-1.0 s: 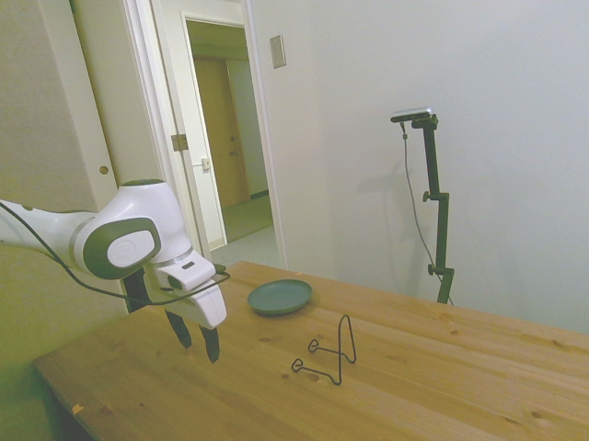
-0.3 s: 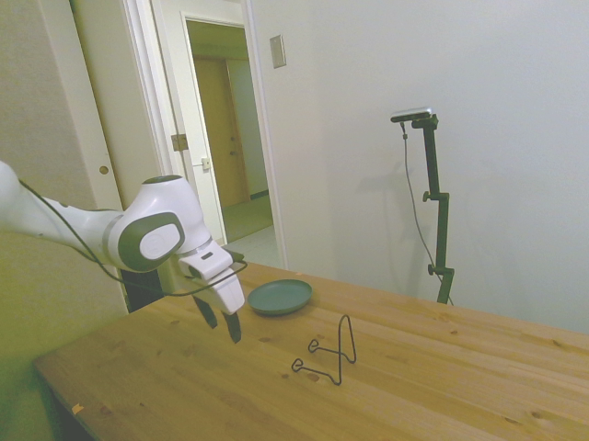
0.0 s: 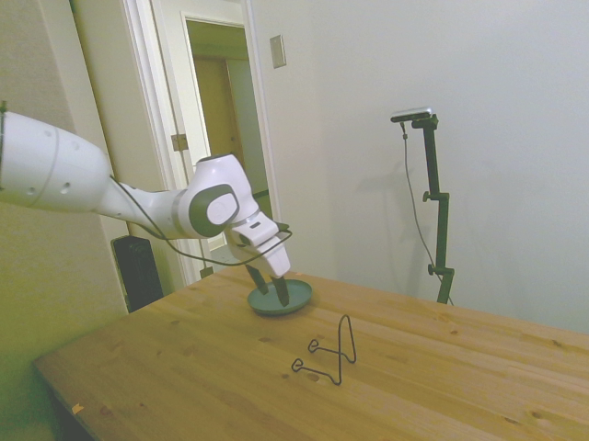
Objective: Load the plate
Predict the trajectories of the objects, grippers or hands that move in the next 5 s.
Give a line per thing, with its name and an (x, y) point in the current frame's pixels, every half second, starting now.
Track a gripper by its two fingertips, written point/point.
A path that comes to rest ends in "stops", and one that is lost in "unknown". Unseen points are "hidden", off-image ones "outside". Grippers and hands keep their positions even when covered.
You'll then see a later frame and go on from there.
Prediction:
teal plate: (280, 298) (280, 298) (280, 298) (280, 298) (280, 298) (280, 298) (280, 298) (280, 298) (280, 297) (279, 294) (280, 281)
gripper: (287, 300)/(269, 289) (304, 293)/(286, 284) (314, 301)/(298, 288) (314, 308)/(294, 294) (315, 315)/(295, 300) (308, 313)/(290, 296) (308, 312)/(292, 296) (304, 310)/(296, 302) (301, 306)/(300, 305) (299, 298)/(299, 298) (293, 278)/(293, 278)

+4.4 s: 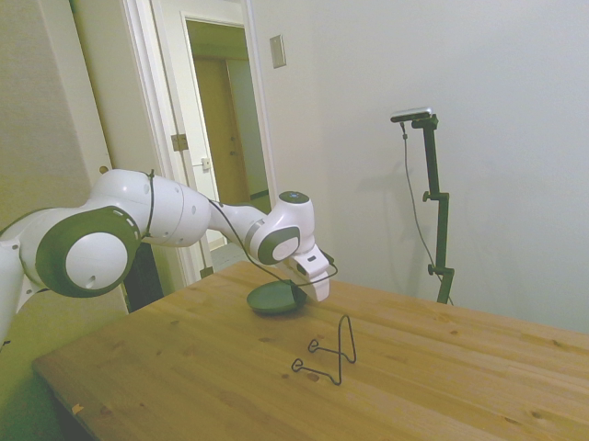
teal plate: (279, 297) (280, 284) (280, 271) (280, 270) (299, 284) (315, 299) (318, 312) (320, 320) (322, 321) (322, 327) (322, 327)
gripper: (300, 301)/(300, 301) (294, 282)/(294, 282) (291, 257)/(291, 257) (297, 253)/(297, 253) (318, 265)/(318, 266) (327, 265)/(327, 265) (327, 276)/(327, 276) (329, 284)/(329, 284) (333, 286)/(333, 286) (337, 287)/(334, 291) (337, 276)/(326, 287)

